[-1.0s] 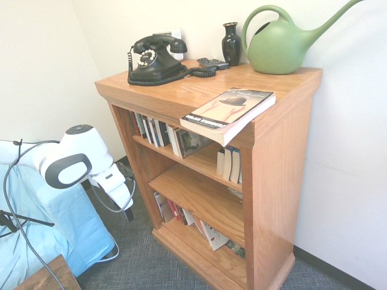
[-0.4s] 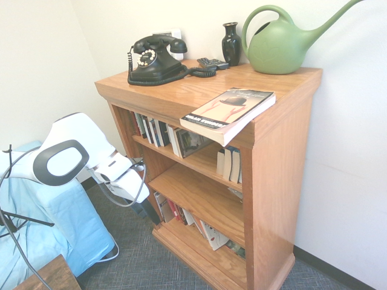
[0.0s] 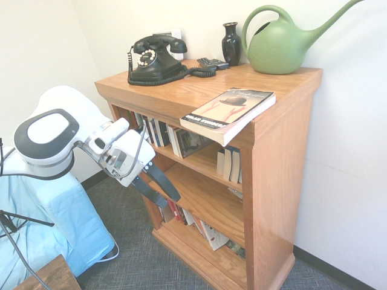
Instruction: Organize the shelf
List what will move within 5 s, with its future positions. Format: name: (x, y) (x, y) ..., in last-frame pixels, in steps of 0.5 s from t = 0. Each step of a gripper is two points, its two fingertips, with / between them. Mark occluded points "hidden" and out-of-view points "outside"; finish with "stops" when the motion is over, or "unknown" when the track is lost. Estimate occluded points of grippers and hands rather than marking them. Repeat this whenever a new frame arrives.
paperback book with bowler hat cover: (229, 112) (229, 112) (229, 112) (229, 112) (229, 112) (230, 112) (222, 112) (202, 114) (180, 123) (156, 163) (161, 173)
gripper: (178, 194)/(166, 201) (181, 135)/(176, 164) (203, 111)/(201, 143) (218, 98)/(215, 130) (227, 100)/(223, 132) (224, 107)/(222, 126) (223, 112)/(222, 119) (211, 112)/(210, 115) (164, 130)/(164, 132) (142, 171)/(141, 172) (156, 181)/(154, 181)

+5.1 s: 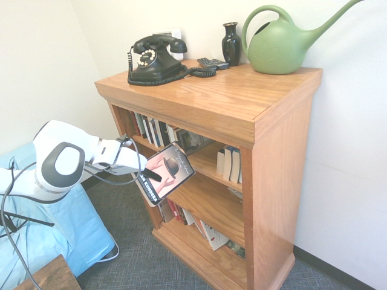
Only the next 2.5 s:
paperback book with bowler hat cover: (163, 173) (173, 159) (181, 151) (185, 149) stops
gripper: (158, 178)/(157, 178) (168, 164)/(166, 164) (178, 155)/(177, 154) (183, 152)/(181, 152) (181, 152)/(179, 152) (181, 152)/(178, 151)

